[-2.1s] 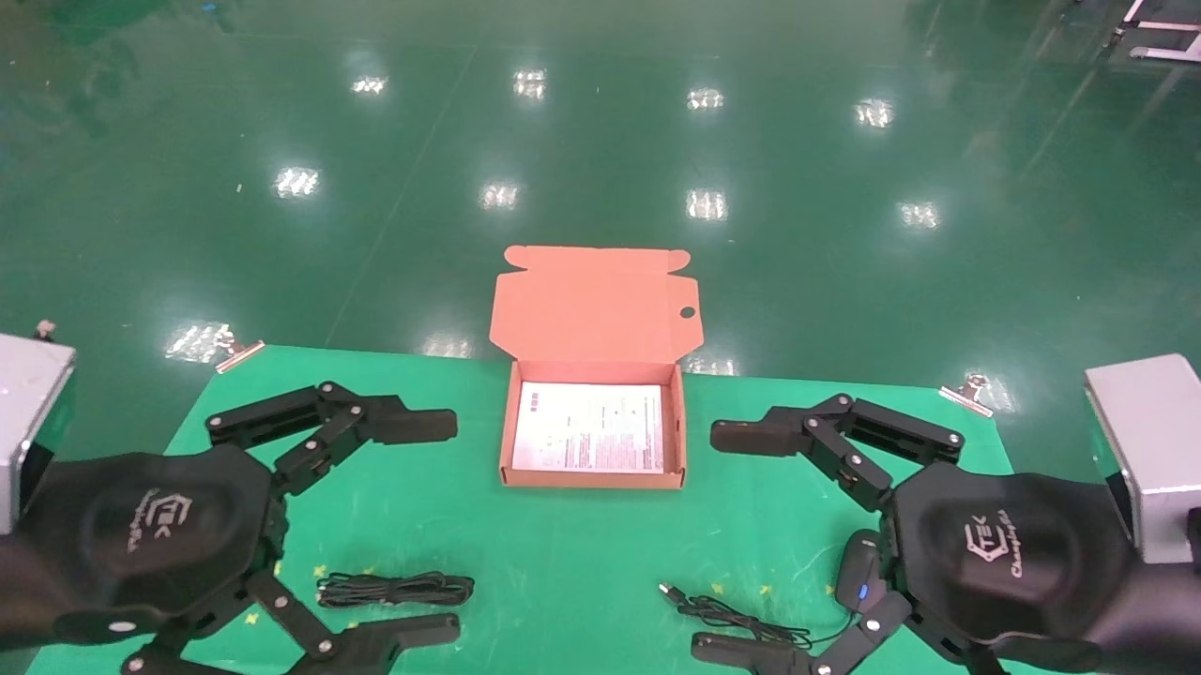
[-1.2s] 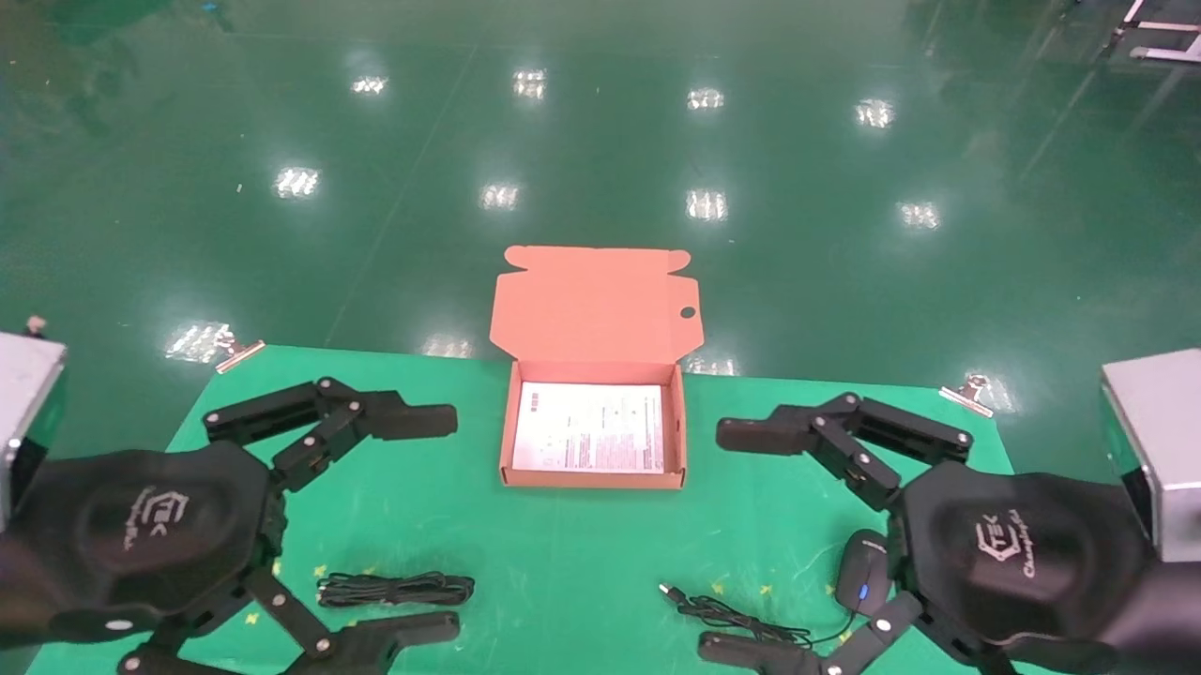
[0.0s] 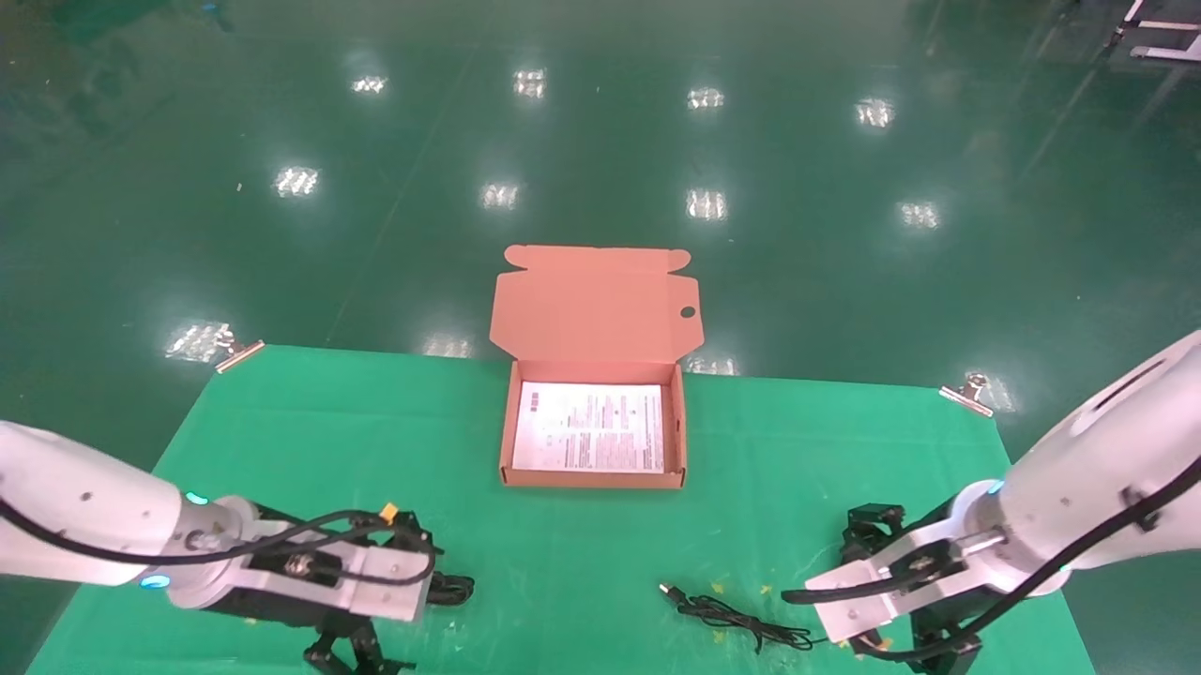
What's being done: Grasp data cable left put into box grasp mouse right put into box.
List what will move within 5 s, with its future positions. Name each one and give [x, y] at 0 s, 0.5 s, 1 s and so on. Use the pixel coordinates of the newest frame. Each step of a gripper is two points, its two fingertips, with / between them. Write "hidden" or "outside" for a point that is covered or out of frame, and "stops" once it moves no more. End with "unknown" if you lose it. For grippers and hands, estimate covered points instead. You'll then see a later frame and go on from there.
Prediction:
bundled black data cable: [394, 589] [394, 589] [394, 589] [394, 589] [394, 589] [390, 581] [385, 571] [382, 523] [412, 343] [438, 252] [403, 263]
black wired mouse: [861, 572] hidden hidden hidden hidden hidden hidden [842, 530] [733, 325] [627, 229] [607, 257]
robot's left gripper: [415, 657]/[439, 568] [420, 642]/[429, 563] [411, 636]/[417, 561] [398, 634]/[402, 562] [398, 633]/[401, 568] [402, 623]/[404, 579] [405, 610]/[406, 593] [397, 552]/[398, 542] [420, 386]/[420, 376] [458, 266]/[456, 256] [396, 285]/[395, 275]
robot's right gripper: [893, 673]/[846, 585] [844, 673]/[817, 590] [795, 671]/[779, 590] outside/[771, 597] [782, 672]/[770, 602] [778, 660]/[770, 615] [774, 646]/[772, 629] [793, 530]/[793, 525] [733, 259]/[733, 254] [617, 131]/[617, 126] [588, 186]/[588, 181]

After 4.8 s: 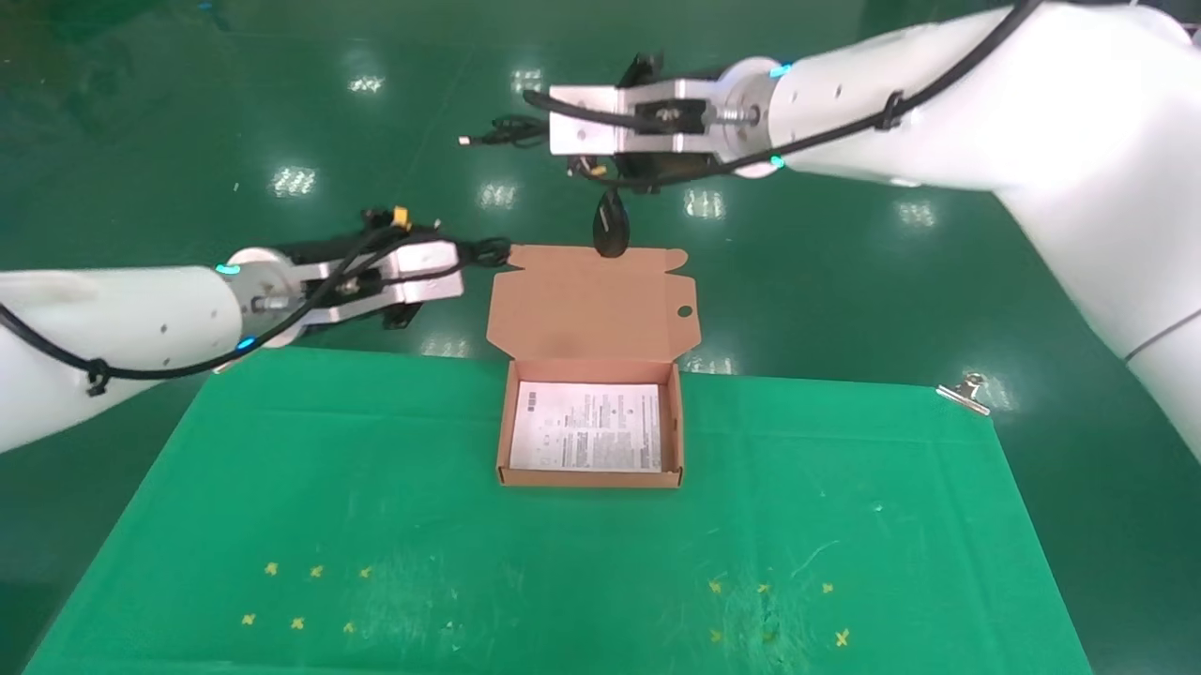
bundled black data cable: [420, 257] [377, 273] [333, 289] [325, 292] [325, 291] [394, 319] [530, 386] [589, 415] [597, 414] stops
black wired mouse: [610, 225] [604, 305] [598, 385] [581, 420] [561, 443] [575, 446] [581, 448] stops
robot's left gripper: [430, 267]/[428, 257] [350, 303]/[349, 293] [333, 307]/[331, 298] [332, 308]/[331, 298] [337, 310]/[336, 301] [423, 345]/[423, 336] [542, 403]/[543, 395] [588, 429]/[590, 421] [589, 430]/[591, 417] [580, 378]/[581, 346] [554, 358]/[543, 302]
robot's right gripper: [594, 145]/[594, 140] [581, 248]/[581, 244] [552, 320]/[551, 316] [558, 381]/[558, 377] [591, 392]/[592, 388] [621, 381]/[623, 367] [703, 376]/[709, 337] [754, 404]/[764, 341] [762, 412]/[772, 338] [776, 357]/[784, 279] [771, 359]/[776, 278]

